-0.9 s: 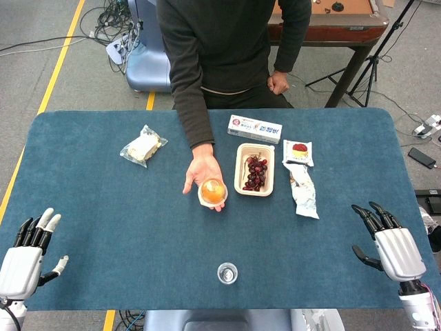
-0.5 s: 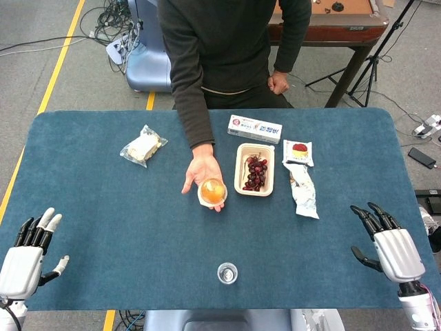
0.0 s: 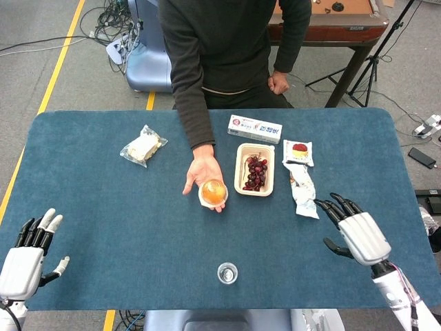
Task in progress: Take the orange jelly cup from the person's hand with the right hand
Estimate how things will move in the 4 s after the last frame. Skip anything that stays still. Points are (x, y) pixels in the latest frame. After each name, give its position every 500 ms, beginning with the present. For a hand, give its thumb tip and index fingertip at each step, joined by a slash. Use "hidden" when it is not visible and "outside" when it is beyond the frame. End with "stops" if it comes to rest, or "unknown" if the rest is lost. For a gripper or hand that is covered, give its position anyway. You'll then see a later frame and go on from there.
orange jelly cup: (214, 194) (214, 194) (214, 194) (213, 194) (213, 193) (219, 191) (239, 196) (255, 214) (265, 225)
left robot hand: (68, 259)/(61, 217) (61, 261)/(54, 219) (58, 263)/(50, 221) (55, 264)/(45, 222) (53, 265)/(43, 223) (52, 265)/(42, 223) (53, 265)/(43, 223) (55, 265)/(46, 223) (56, 265)/(48, 223)
right robot hand: (325, 240)/(315, 201) (271, 220)/(252, 186) (239, 212)/(218, 181) (218, 207)/(197, 179) (214, 204)/(201, 187) (218, 202)/(208, 188) (238, 206)/(229, 192) (254, 223)/(246, 210) (264, 234)/(256, 221)

